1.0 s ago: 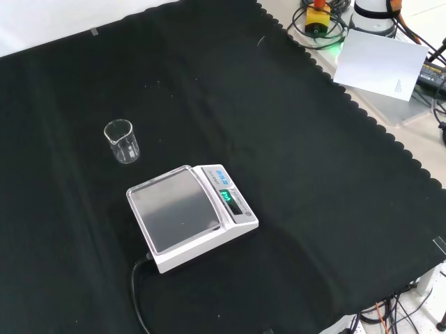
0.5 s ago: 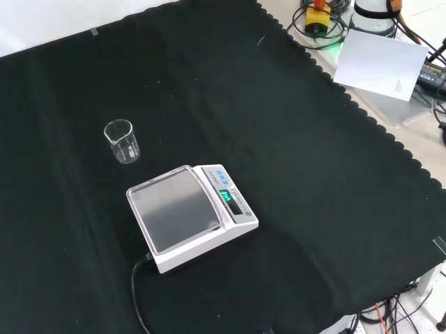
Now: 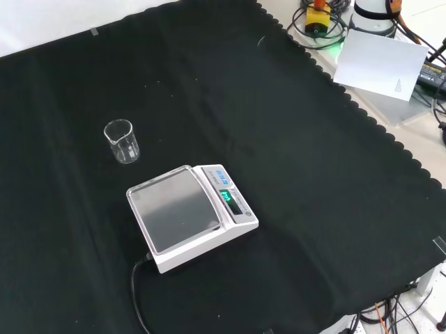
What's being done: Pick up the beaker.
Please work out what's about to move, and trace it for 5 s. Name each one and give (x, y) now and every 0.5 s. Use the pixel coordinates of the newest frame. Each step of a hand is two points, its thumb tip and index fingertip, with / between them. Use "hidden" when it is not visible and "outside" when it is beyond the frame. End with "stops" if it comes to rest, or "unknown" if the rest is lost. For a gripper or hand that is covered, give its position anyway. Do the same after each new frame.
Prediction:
white robot hand: outside outside (179, 4)/(117, 0) (167, 33)/(105, 26) (156, 60)/(94, 53) (154, 83)/(93, 79) (150, 104)/(90, 104) (144, 117)/(86, 119) (147, 132)/(92, 137) (147, 137)/(101, 141) (146, 143)/(110, 145)

